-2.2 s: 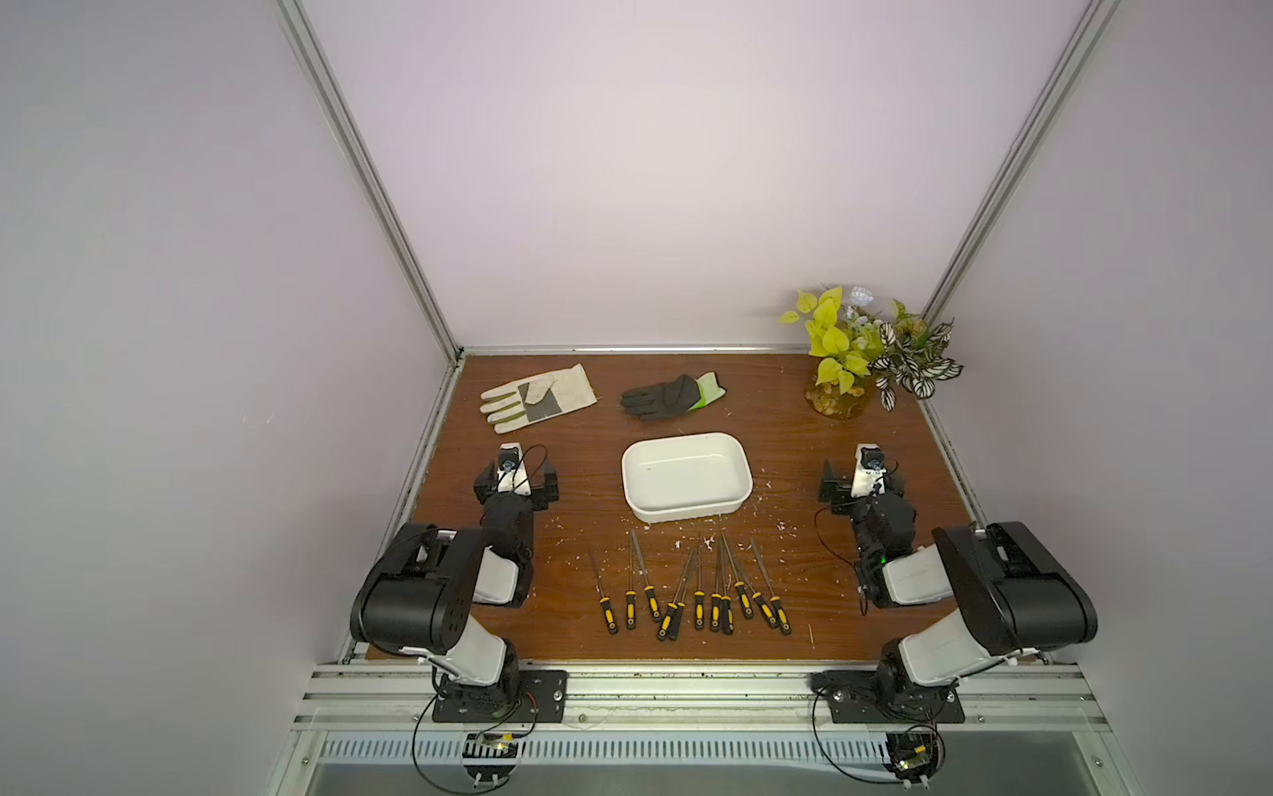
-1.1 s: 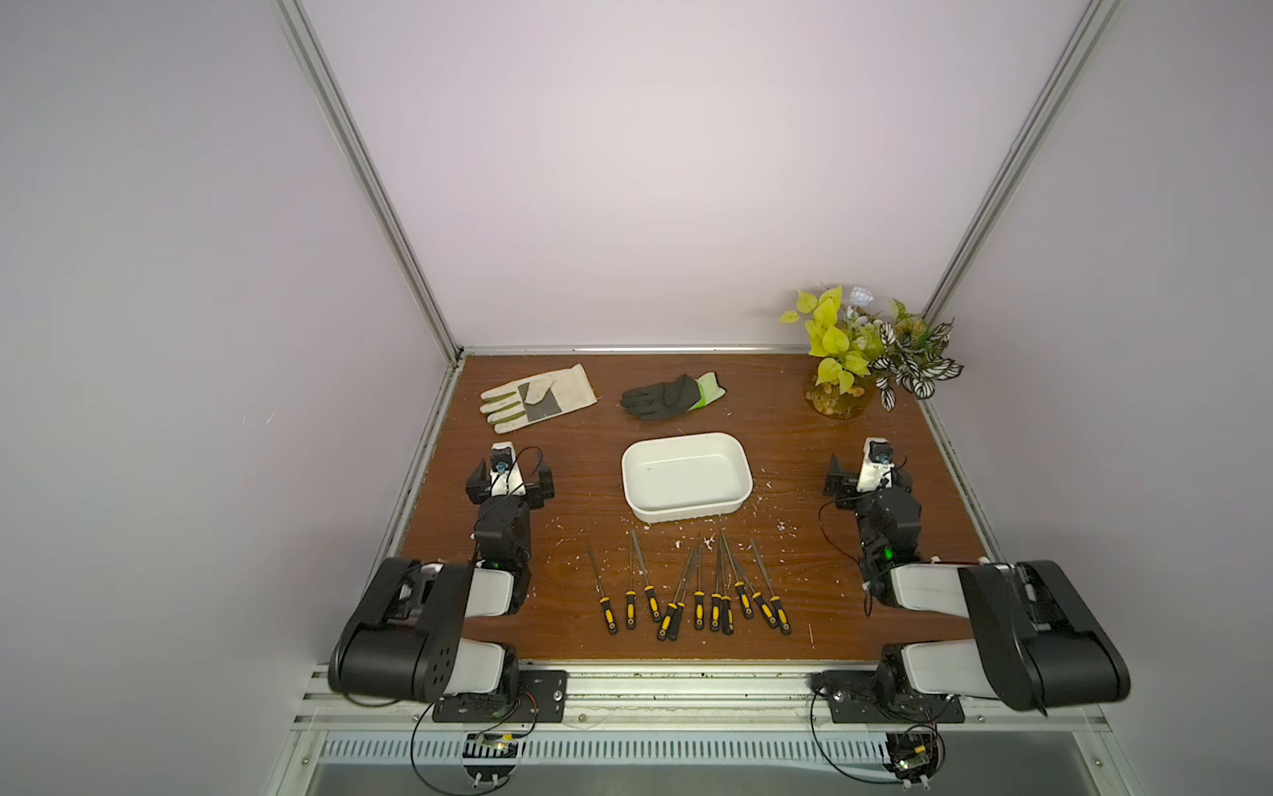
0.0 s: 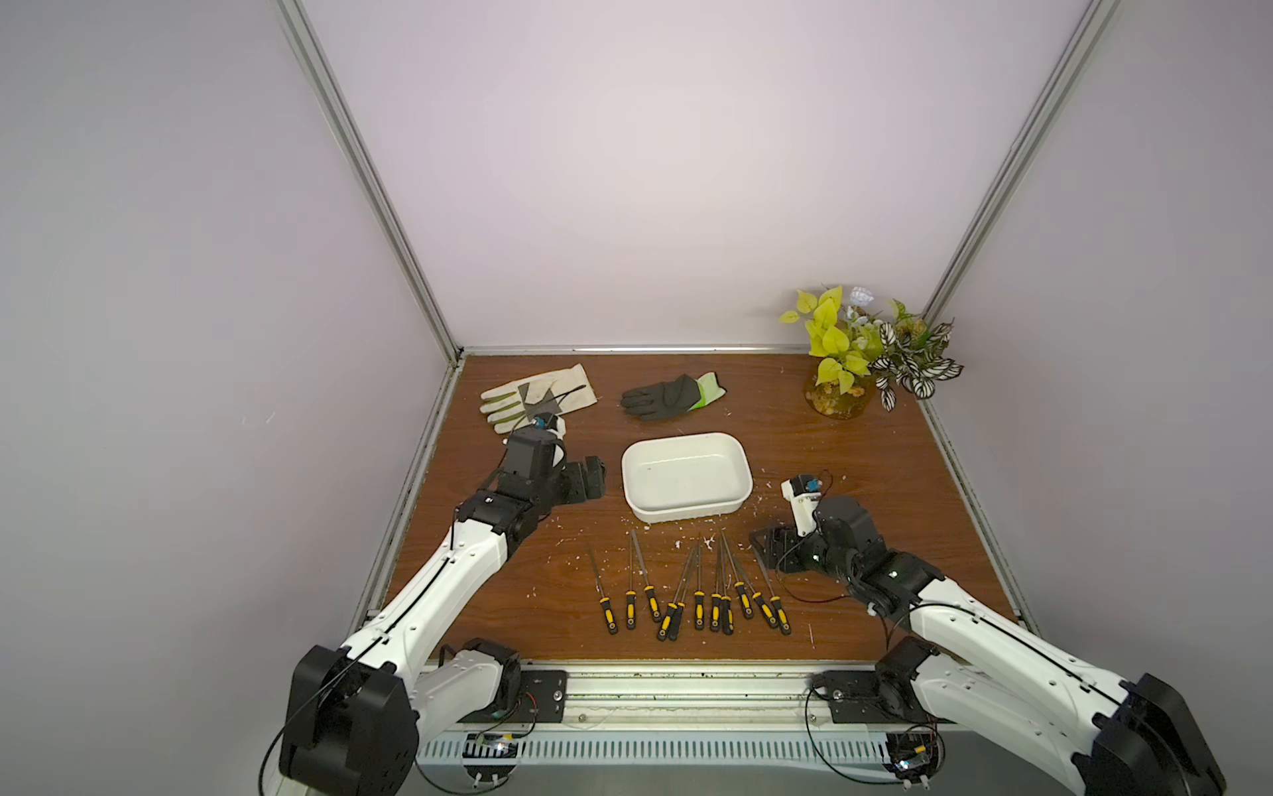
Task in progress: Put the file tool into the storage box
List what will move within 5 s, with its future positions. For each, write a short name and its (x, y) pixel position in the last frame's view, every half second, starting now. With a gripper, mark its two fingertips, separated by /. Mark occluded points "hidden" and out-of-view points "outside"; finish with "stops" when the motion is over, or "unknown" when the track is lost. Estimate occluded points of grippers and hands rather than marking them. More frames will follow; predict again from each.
yellow-black handled file: (772, 595) (772, 595) (772, 595) (772, 595) (772, 595) (773, 555) (755, 496) (713, 466) (688, 467) stops
left gripper: (595, 458)/(601, 492) (594, 463)/(597, 498) (593, 468)/(595, 503) (593, 468)/(595, 503) (593, 468)/(595, 503) (603, 444)/(601, 481) (612, 425)/(606, 462) (615, 439)/(610, 473) stops
right gripper: (764, 561)/(752, 535) (769, 587)/(763, 560) (773, 608)/(773, 581) (772, 611)/(777, 592) (770, 614)/(782, 603) (772, 580)/(784, 573) (761, 524)/(770, 517) (728, 487)/(735, 478) (705, 481)/(710, 471) stops

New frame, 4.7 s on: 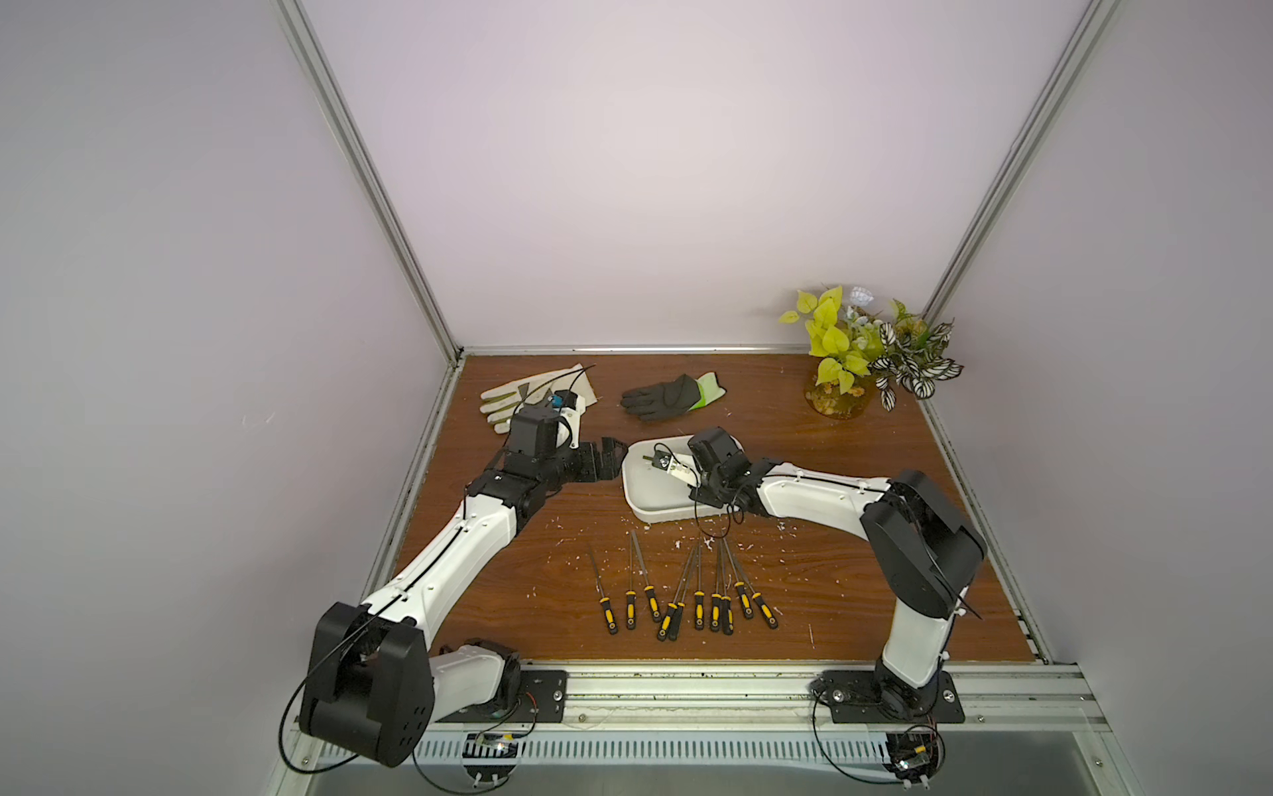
yellow-black handled file: (756, 591) (756, 591) (756, 591) (756, 591) (756, 591) (756, 591) (756, 591) (765, 591) (767, 562) (753, 501) (721, 470)
left gripper: (625, 442)/(619, 474) (622, 447)/(617, 480) (621, 453)/(615, 486) (627, 468)/(621, 501) (629, 471)/(623, 503) (627, 468)/(623, 499) (627, 468)/(623, 499) (628, 462)/(623, 496) (646, 408)/(636, 446) (636, 407)/(626, 444) (632, 413)/(622, 449)
right gripper: (696, 482)/(702, 468) (713, 494)/(710, 474) (729, 510)/(720, 484) (751, 574)/(742, 548) (760, 611)/(757, 584) (761, 618)/(767, 597) (760, 615)/(769, 606) (767, 615)/(777, 609) (768, 589)/(778, 583) (758, 529)/(766, 522) (732, 494)/(740, 486)

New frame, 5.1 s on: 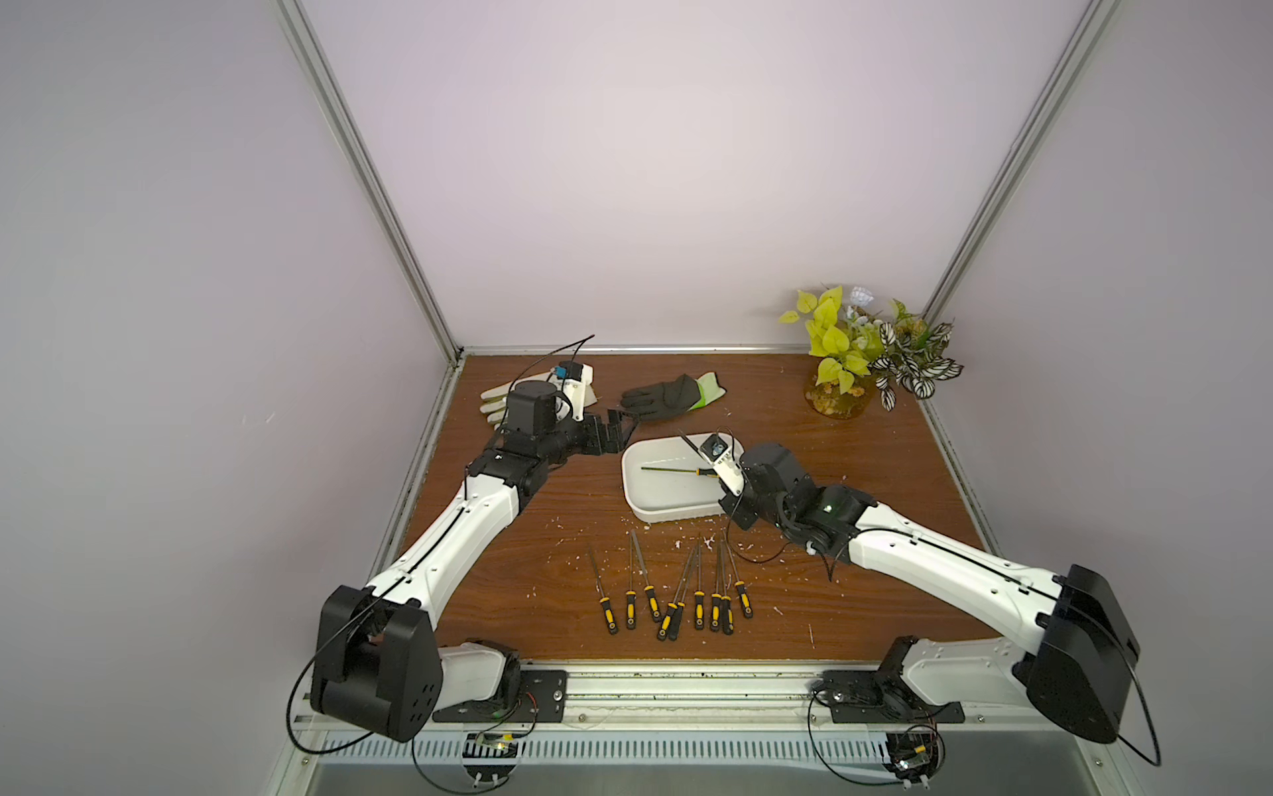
yellow-black handled file: (716, 468) (710, 462) (686, 466) stops
left gripper: (633, 414)/(623, 450) (634, 418)/(625, 454) (634, 420)/(625, 454) (637, 424)/(627, 457) (639, 426)/(629, 460) (639, 426)/(629, 460) (642, 449)/(632, 484) (646, 477)/(636, 513) (650, 506)/(640, 543) (652, 518)/(642, 556) (650, 521)/(642, 559)
right gripper: (728, 492)/(736, 484) (722, 480)/(730, 472) (706, 482)/(712, 472) (704, 480)/(710, 469) (703, 478)/(708, 465) (704, 474)/(708, 457) (716, 503)/(716, 483) (730, 540)/(726, 518) (745, 578)/(736, 552) (747, 599)/(740, 574) (744, 611)/(742, 587)

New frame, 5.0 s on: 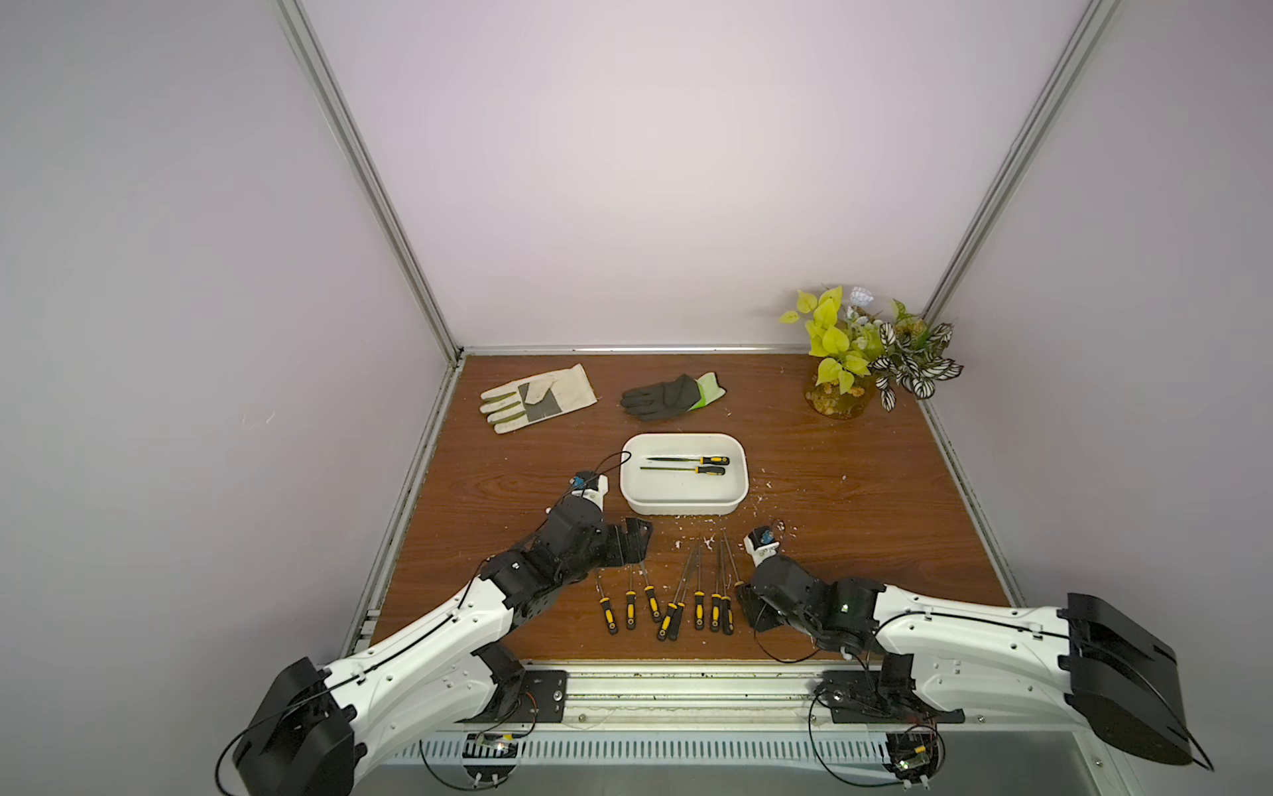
yellow-black handled file: (738, 579) (740, 579) (748, 581) (748, 583) (740, 581) (746, 551) (710, 504) (705, 466) (691, 466) (688, 471) (688, 476)
left gripper: (650, 521)/(642, 559) (648, 525)/(638, 562) (646, 521)/(636, 559) (644, 517)/(634, 557) (644, 517)/(634, 557) (658, 480)/(646, 525) (640, 426)/(630, 466) (615, 441)/(605, 477) stops
right gripper: (744, 611)/(742, 587) (744, 607)/(754, 599) (754, 605)/(764, 599) (754, 607)/(764, 601) (746, 605)/(756, 599) (754, 581)/(764, 573) (724, 532)/(732, 524) (722, 487)/(729, 479) (710, 484)/(717, 474) (708, 485)/(712, 471) (713, 502)/(713, 481)

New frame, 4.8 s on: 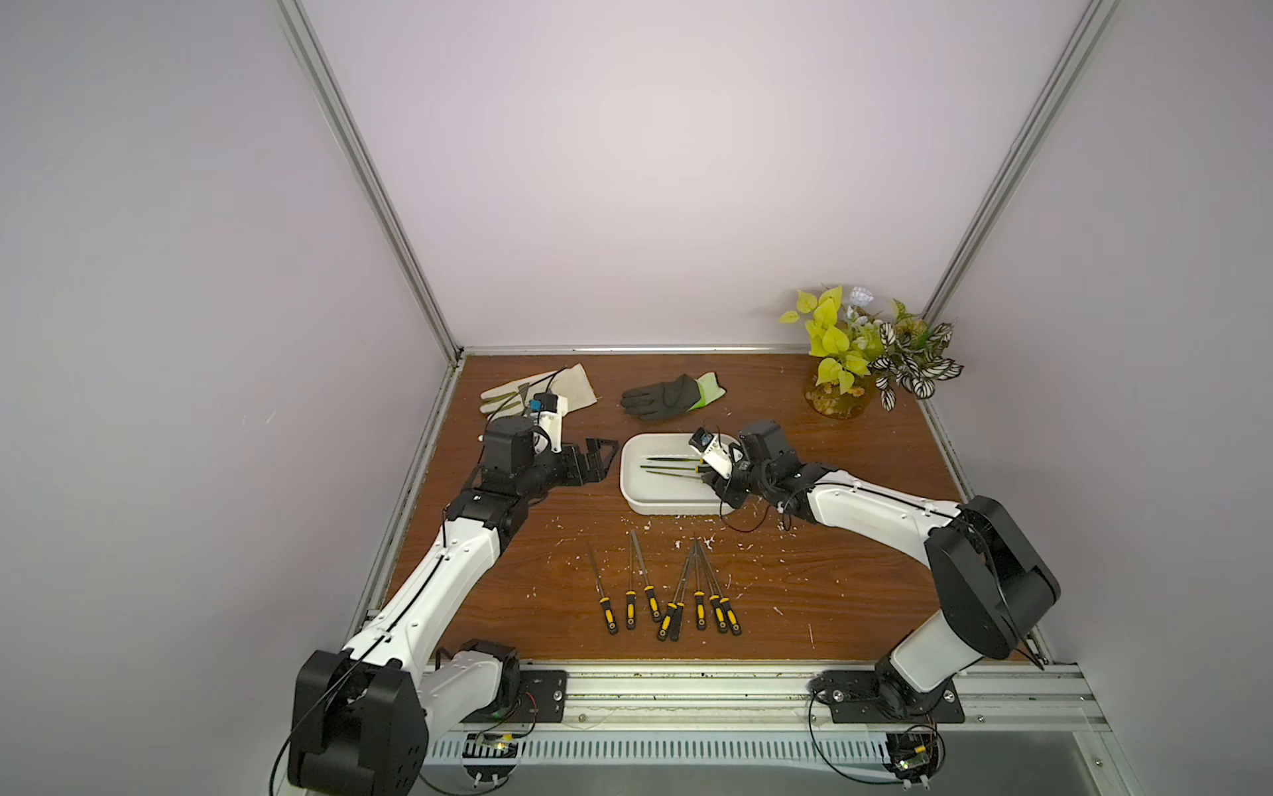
yellow-black handled file: (722, 593) (722, 593) (722, 593) (722, 593) (722, 593) (722, 593) (722, 593) (730, 593) (734, 589) (735, 574) (722, 520)
left gripper: (617, 440)/(607, 476) (629, 452)/(619, 487) (640, 464)/(631, 498) (652, 476)/(642, 509) (639, 493)/(631, 529) (633, 497)/(625, 535) (633, 499)/(625, 537) (629, 496)/(621, 535) (631, 481)/(622, 523) (633, 468)/(624, 511) (637, 459)/(628, 500)
right gripper: (708, 488)/(710, 468) (719, 523)/(717, 501) (731, 558)/(723, 535) (742, 593)/(730, 569) (736, 609)/(724, 585) (732, 623)/(730, 601) (730, 623)/(734, 603) (734, 619)/(744, 611) (738, 614)/(748, 607) (740, 600)/(750, 592) (732, 545)/(741, 537)

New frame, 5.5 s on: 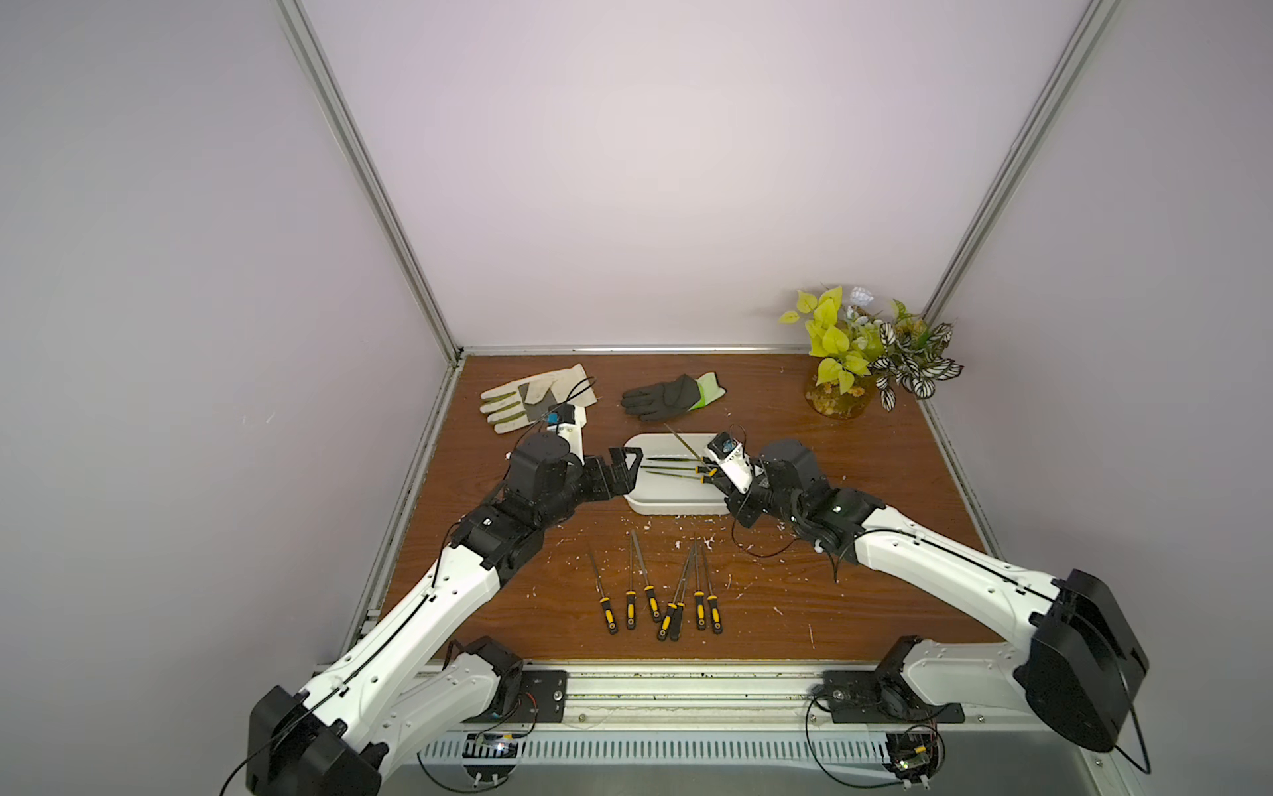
yellow-black handled file: (708, 466) (693, 467) (686, 484) (680, 492) stops
right gripper: (724, 490)/(732, 482) (712, 486)/(719, 476) (706, 498)/(712, 485) (714, 490)/(709, 471) (729, 535)/(719, 513) (737, 597)/(727, 573) (716, 625)/(719, 605) (707, 618)/(721, 610) (708, 617)/(718, 611) (711, 615)/(721, 609) (722, 609)/(732, 601)

